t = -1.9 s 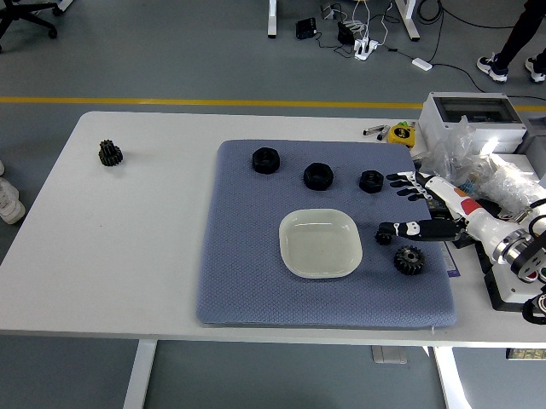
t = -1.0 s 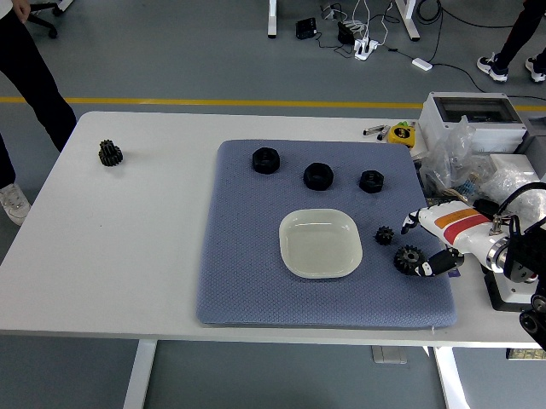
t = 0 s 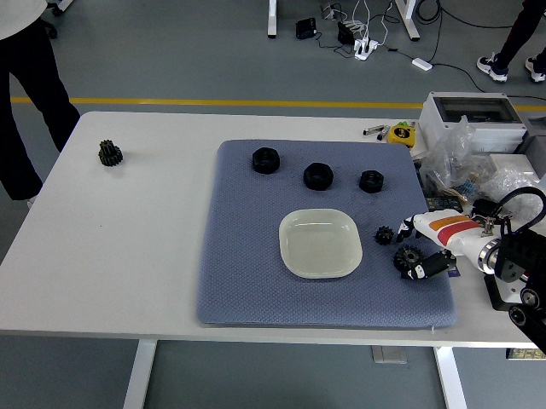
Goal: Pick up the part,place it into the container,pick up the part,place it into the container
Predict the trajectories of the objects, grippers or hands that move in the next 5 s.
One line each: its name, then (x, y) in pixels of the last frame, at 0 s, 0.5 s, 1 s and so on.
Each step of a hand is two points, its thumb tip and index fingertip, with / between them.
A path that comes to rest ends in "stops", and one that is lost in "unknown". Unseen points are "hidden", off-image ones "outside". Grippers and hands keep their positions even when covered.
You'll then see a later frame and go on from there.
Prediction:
large black gear: (409, 260) (410, 260) (410, 260) (401, 250) (363, 234) (320, 238) (301, 242) stops
white and black robot hand: (403, 275)/(398, 241) (401, 279)/(400, 248) (401, 277)/(399, 248) (392, 266)/(390, 237) (355, 250)/(350, 223) (315, 255)/(306, 227) (311, 260)/(281, 205) (333, 230)/(310, 165) (366, 234)/(355, 191) (378, 244)/(372, 216) (377, 247)/(371, 224)

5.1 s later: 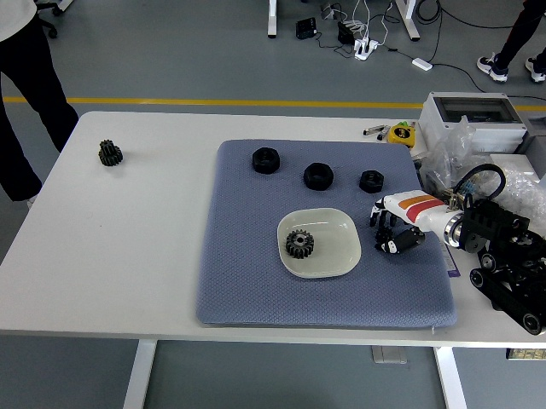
small black gear: (384, 235) (386, 233) (380, 225) (358, 213) (305, 228) (297, 238) stops
white and black robot hand: (377, 247)/(371, 225) (384, 242)/(377, 228) (379, 234)/(370, 222) (358, 222)/(347, 209) (310, 240)/(293, 225) (302, 250)/(284, 235) (303, 251)/(274, 230) (302, 249)/(266, 214) (327, 178)/(316, 131) (380, 161)/(388, 128) (475, 130)/(458, 129)

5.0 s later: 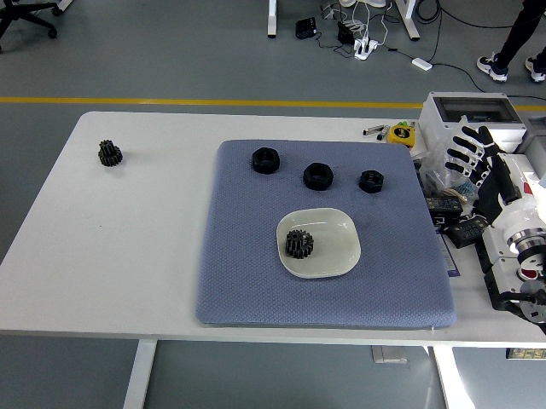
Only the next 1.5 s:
white and black robot hand: (482, 128)/(462, 129) (485, 147)/(466, 145) (497, 141)/(474, 140) (498, 140)/(475, 139)

